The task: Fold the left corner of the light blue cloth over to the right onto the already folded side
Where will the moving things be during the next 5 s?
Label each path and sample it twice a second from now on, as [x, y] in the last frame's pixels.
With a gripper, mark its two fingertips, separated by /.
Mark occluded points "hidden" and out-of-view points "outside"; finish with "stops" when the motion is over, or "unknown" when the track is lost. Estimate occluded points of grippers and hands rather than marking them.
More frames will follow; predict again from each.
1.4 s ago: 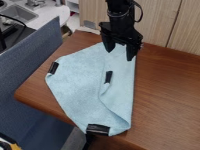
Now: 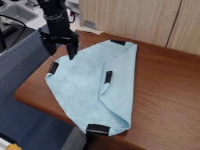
light blue cloth: [96, 85] [96, 85] [96, 85] [96, 85] [95, 85] [97, 85] [104, 86] [108, 88] [108, 88] [107, 88] [107, 88]
black robot gripper: [52, 55]/[71, 60] [38, 64]/[58, 66] [41, 74]/[59, 76] [45, 73]/[55, 74] [48, 72]/[53, 74] [60, 63]/[64, 65] [83, 54]/[88, 56] [110, 66]/[115, 68] [115, 69]/[124, 72] [115, 70]/[128, 74] [114, 71]/[132, 76]

